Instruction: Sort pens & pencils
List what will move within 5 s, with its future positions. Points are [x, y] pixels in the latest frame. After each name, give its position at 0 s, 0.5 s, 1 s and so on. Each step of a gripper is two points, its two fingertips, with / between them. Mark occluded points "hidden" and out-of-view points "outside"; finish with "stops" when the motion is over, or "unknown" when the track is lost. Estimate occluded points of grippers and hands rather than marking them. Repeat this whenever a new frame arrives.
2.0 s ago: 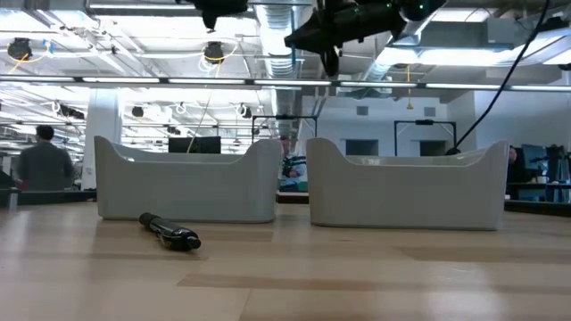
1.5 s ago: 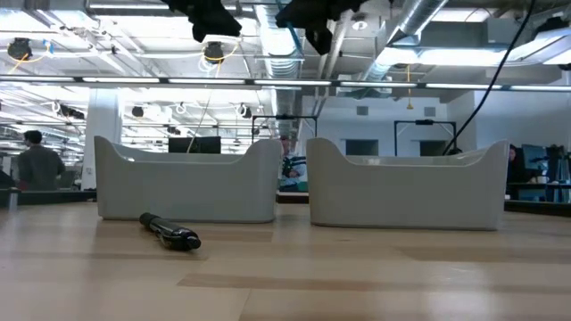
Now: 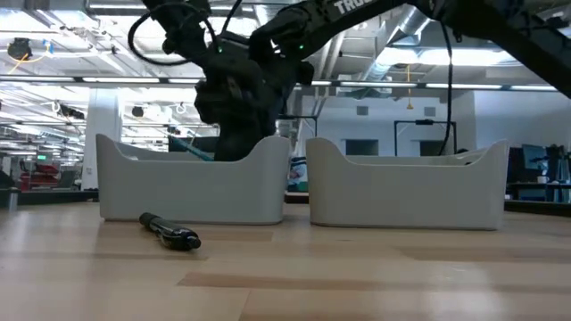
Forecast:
robot's left gripper: [209, 68]/[212, 66] [207, 69]/[210, 68] [200, 74]/[202, 73] [200, 74]/[202, 73] [202, 73]/[205, 73] [181, 131]/[182, 133] [171, 137]/[171, 138] [161, 161]/[162, 162] [161, 174]/[162, 174] [152, 171]/[153, 171] [144, 169]/[145, 168]
robot's right gripper: [217, 173]/[220, 179] [214, 164]/[217, 170] [221, 78]/[223, 87] [277, 46]/[280, 60] [301, 68]/[305, 79] [307, 75]/[309, 87] [333, 74]/[337, 85] [343, 60]/[347, 73] stops

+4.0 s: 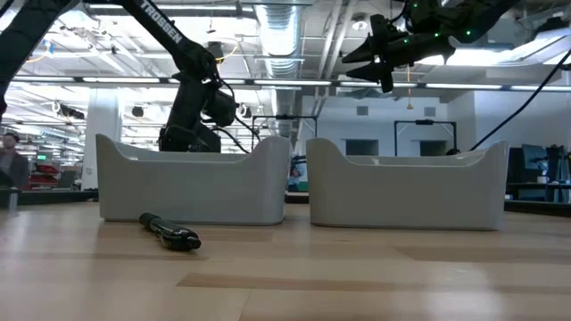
robot's left gripper: [161, 174]/[162, 174] [152, 171]/[153, 171] [144, 169]/[145, 168] [138, 169]/[140, 169] [128, 184]/[128, 187] [137, 197]/[138, 200] [139, 198]/[137, 201] [140, 200]/[139, 201] [137, 206]/[137, 207] stops

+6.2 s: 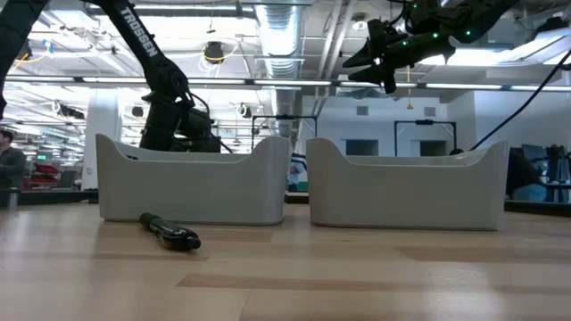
thin grey pen: hidden hidden hidden hidden hidden hidden hidden hidden [295, 40] [307, 27] [315, 18]
robot's left gripper: [139, 205]/[143, 208] [139, 206]/[144, 208] [140, 207]/[143, 207] [141, 207]/[141, 207] [155, 200]/[155, 200] [199, 174]/[199, 174] [246, 121]/[246, 121] [272, 73]/[272, 73] [294, 39]/[294, 39] [310, 19]/[310, 19] [317, 10]/[317, 10]
robot's right gripper: [342, 65]/[348, 78] [342, 67]/[348, 79] [342, 67]/[348, 79] [342, 67]/[348, 79] [342, 67]/[348, 79] [342, 67]/[348, 79] [338, 75]/[344, 89] [321, 43]/[324, 60] [314, 23]/[315, 45] [311, 12]/[313, 34] [311, 13]/[313, 34]

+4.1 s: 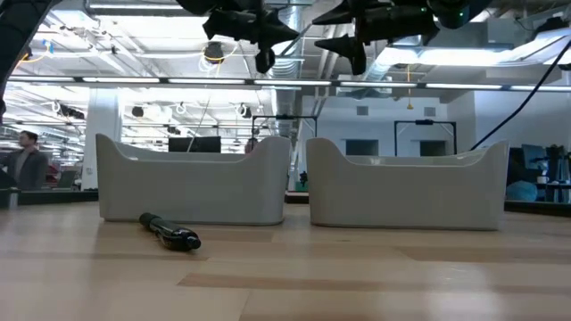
thin grey pen: [295, 40] [310, 24] [317, 16] [317, 15] [316, 17] [314, 15] [311, 6] [263, 32] [223, 78] [208, 119] hidden
robot's left gripper: [297, 35]/[297, 35] [311, 17]/[311, 17] [317, 10]/[317, 10] [317, 11]/[317, 11] [316, 11]/[316, 11] [272, 29]/[272, 29] [249, 29]/[249, 29] [215, 26]/[215, 26] [193, 12]/[193, 12] [188, 13]/[188, 13] [188, 13]/[188, 13]
robot's right gripper: [312, 23]/[314, 45] [311, 12]/[313, 34] [311, 13]/[313, 34] [311, 16]/[311, 21] [310, 19]/[310, 23] [311, 20]/[310, 25] outside/[307, 4] [260, 10]/[260, 16] [226, 76]/[227, 82] [218, 146]/[221, 152] [219, 143]/[224, 152]

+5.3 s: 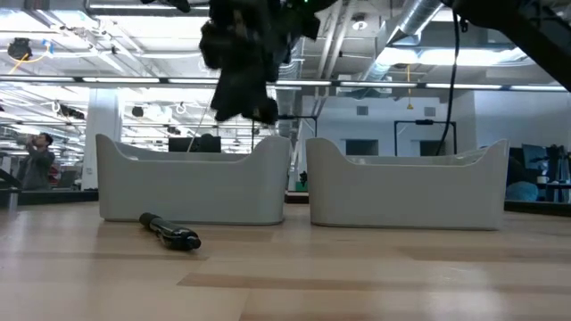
robot's left gripper: [189, 12]/[189, 12] outside outside [177, 35]/[177, 35] [190, 53]/[190, 53] [203, 62]/[203, 62] [214, 58]/[214, 58] [226, 62]/[222, 60] [232, 66]/[209, 57] [202, 113]/[168, 111] [198, 136]/[161, 136]
robot's right gripper: [216, 110]/[220, 122] [260, 31]/[266, 46] outside/[325, 11] [374, 31]/[379, 46] [376, 45]/[381, 58] [375, 52]/[380, 63] [376, 54]/[381, 64] stops

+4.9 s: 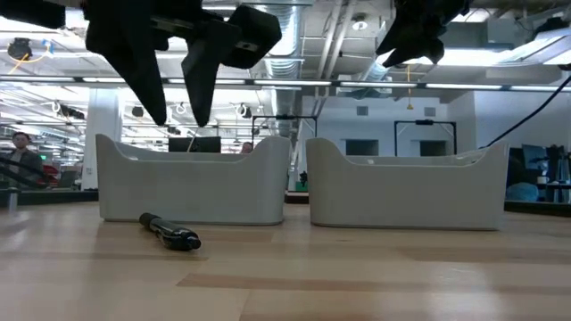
robot's left gripper: [195, 124]/[159, 123] [204, 169]/[169, 172] [203, 173]/[133, 178] [202, 232]/[119, 247] [199, 225]/[89, 230] [194, 237]/[91, 247] [196, 242]/[96, 254] [196, 243]/[98, 255] [185, 244]/[119, 253] [185, 244]/[137, 251] [189, 243]/[169, 247]

